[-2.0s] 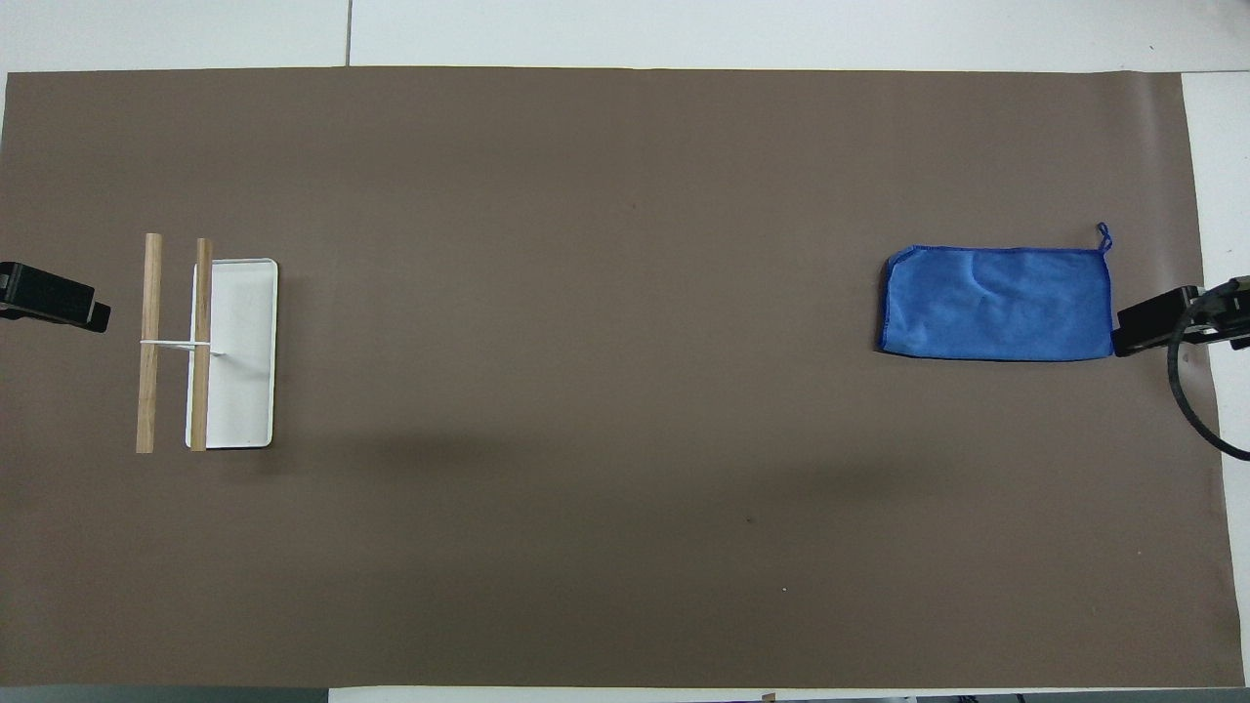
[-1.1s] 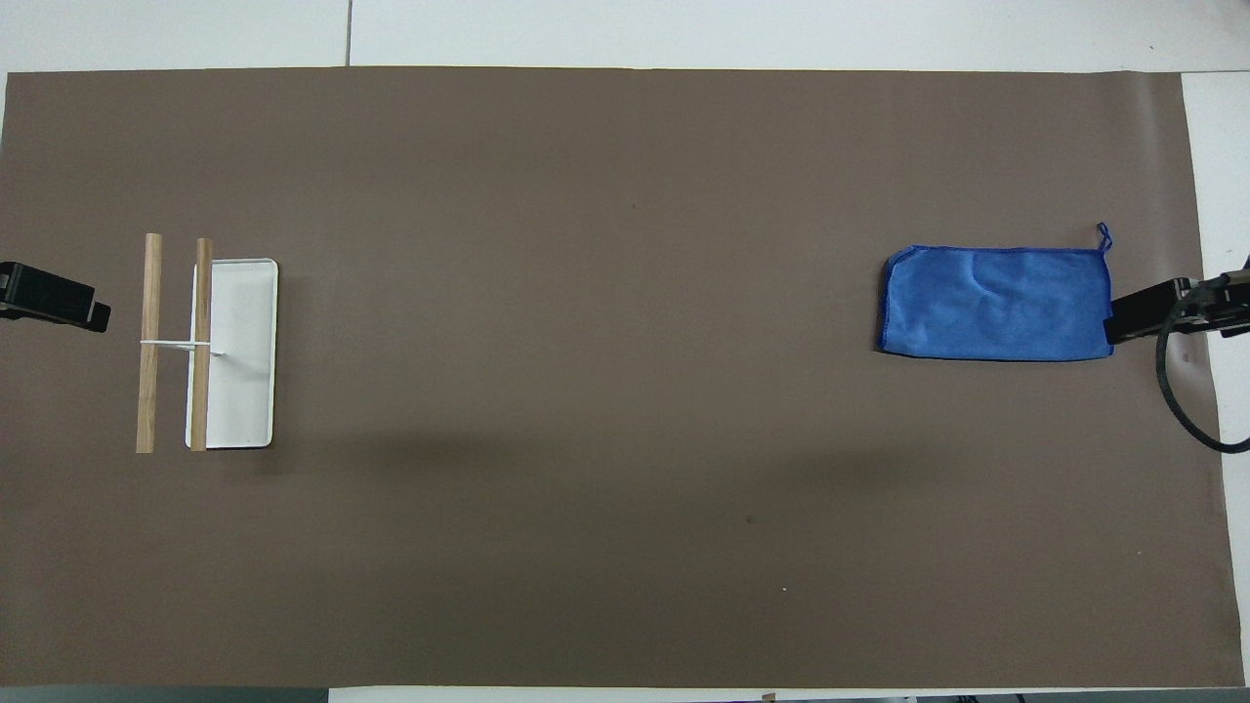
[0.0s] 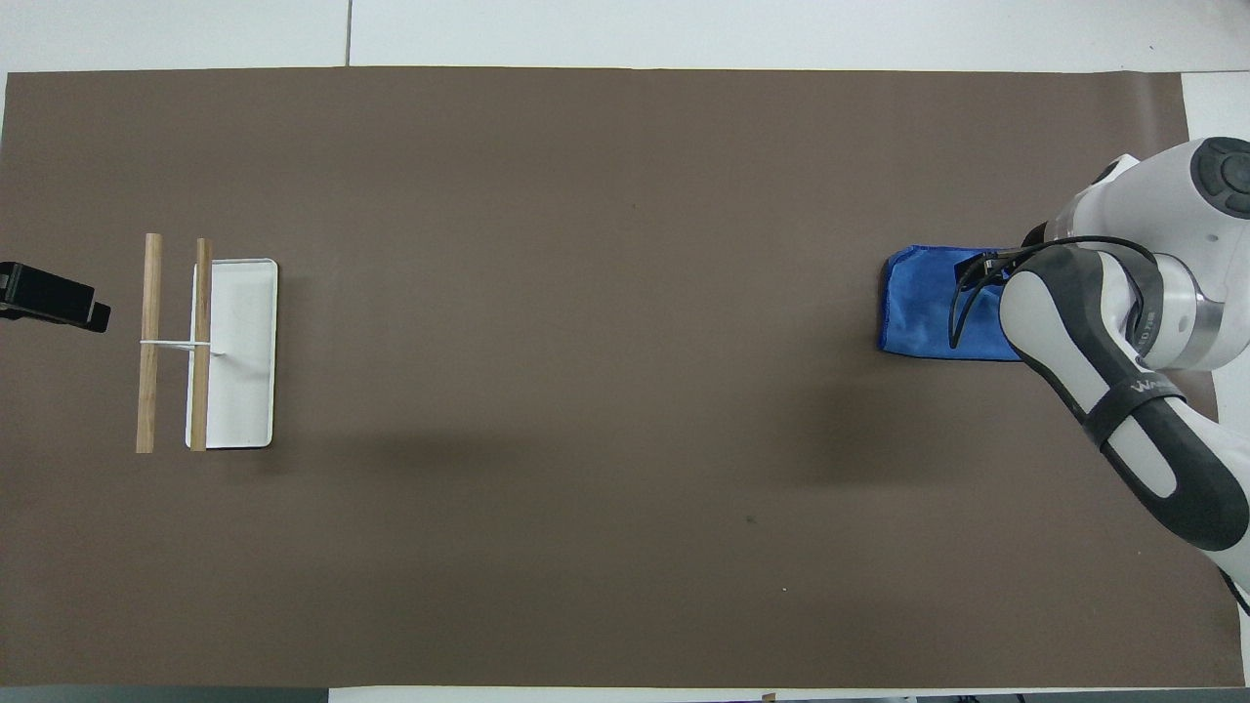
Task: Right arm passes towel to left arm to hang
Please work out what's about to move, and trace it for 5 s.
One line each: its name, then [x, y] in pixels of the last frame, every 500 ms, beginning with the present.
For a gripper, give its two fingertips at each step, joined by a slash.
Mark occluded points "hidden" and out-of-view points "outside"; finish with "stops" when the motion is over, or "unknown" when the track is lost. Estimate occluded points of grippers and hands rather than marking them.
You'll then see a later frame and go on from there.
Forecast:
blue towel: [998, 303] [998, 303] [998, 303] [996, 301] [993, 301] [929, 284] [761, 314] [569, 346] [434, 372] [366, 391] [362, 382]
robot's left gripper: [96, 318]/outside [96, 318]/outside [96, 318]/outside [96, 318]/outside [96, 318]/outside [96, 318]/outside [96, 318]/outside [96, 318]/outside [99, 318]/outside [212, 295]/[115, 308] [325, 318]/[257, 359]
robot's right gripper: [1031, 279]/[961, 284] [1020, 285]/[952, 291] [1012, 291]/[948, 298] [990, 299]/[958, 304] [975, 303]/[971, 304] [929, 271]/[925, 272] [755, 296]/[751, 295] [567, 331]/[563, 327] [447, 356]/[444, 351] [370, 377]/[369, 371] [368, 364]/[367, 358]

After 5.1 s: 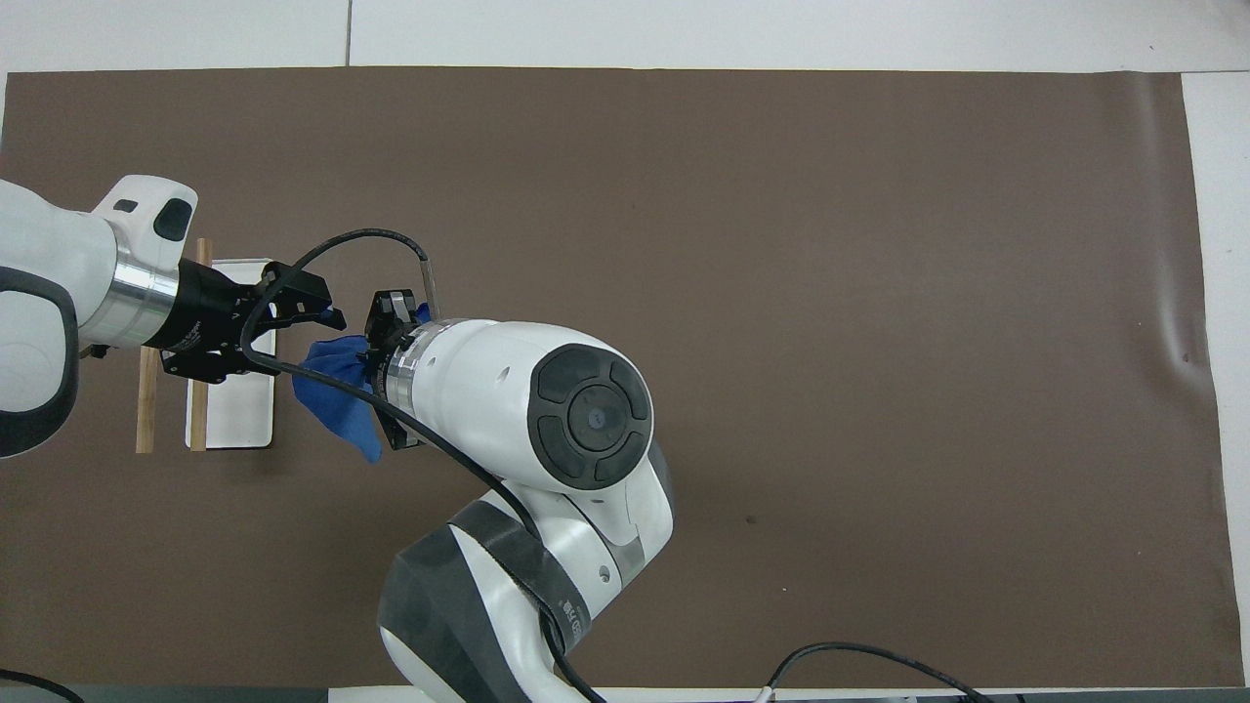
blue towel: [361, 381] [362, 381] [363, 378] [358, 361] [301, 334] [223, 327] [178, 316] [163, 299] stops
robot's left gripper: [336, 321]/[274, 364] [367, 322]/[329, 367] [354, 333]/[350, 339] [334, 310]/[334, 312] [258, 280]/[258, 282] [149, 280]/[148, 281] [71, 275]/[71, 277] [40, 260]/[41, 262] [44, 268]/[46, 270] [30, 260]/[32, 262] [8, 273]/[9, 275]
robot's right gripper: [368, 364]/[367, 359] [369, 365]/[369, 359] [371, 365]/[370, 359] [380, 378]/[376, 357] [516, 385]/[460, 317] [761, 298]/[682, 267] [1024, 293]/[929, 280] [1193, 324]/[1082, 327] [1198, 331]/[1091, 335] [1212, 341]/[1105, 342] [1215, 331]/[1108, 332]

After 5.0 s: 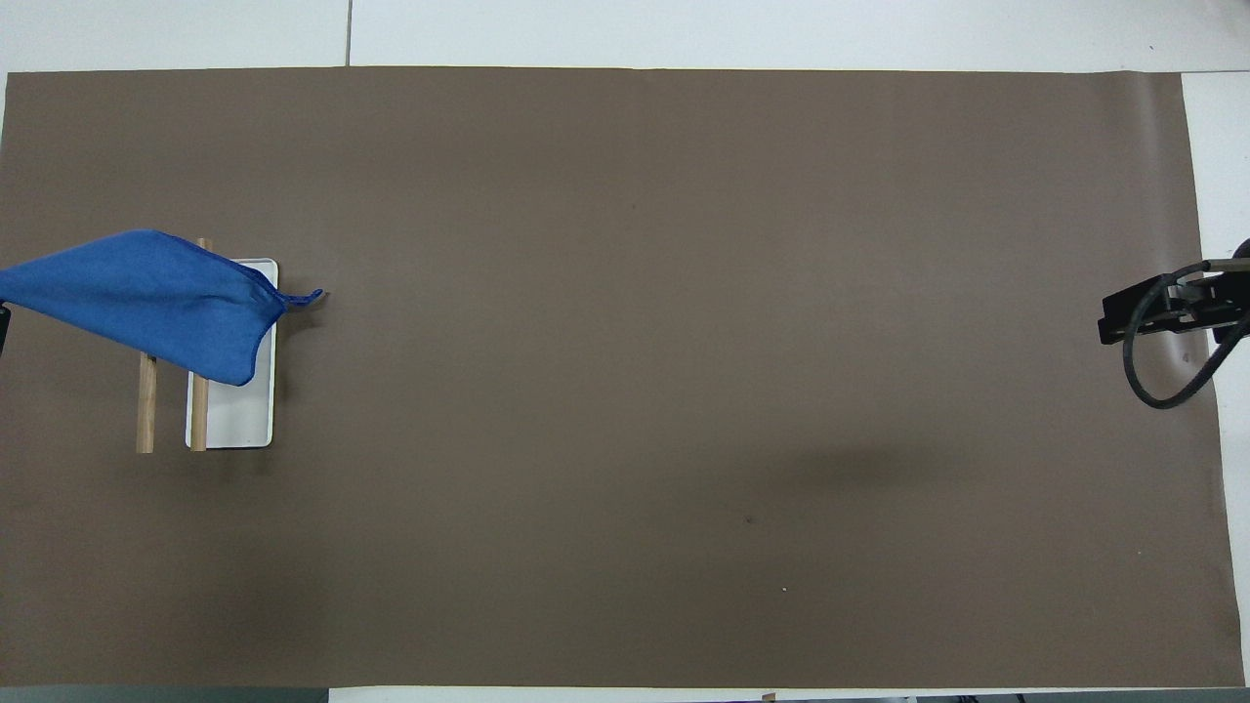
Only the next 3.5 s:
blue towel: [156, 299] [170, 304] [199, 305] stops
robot's left gripper: [8, 274]/[9, 275] outside/[25, 313] outside outside [89, 193]/[32, 249] [156, 231]/[71, 261] [147, 256]/[53, 274] [128, 277]/[30, 282]

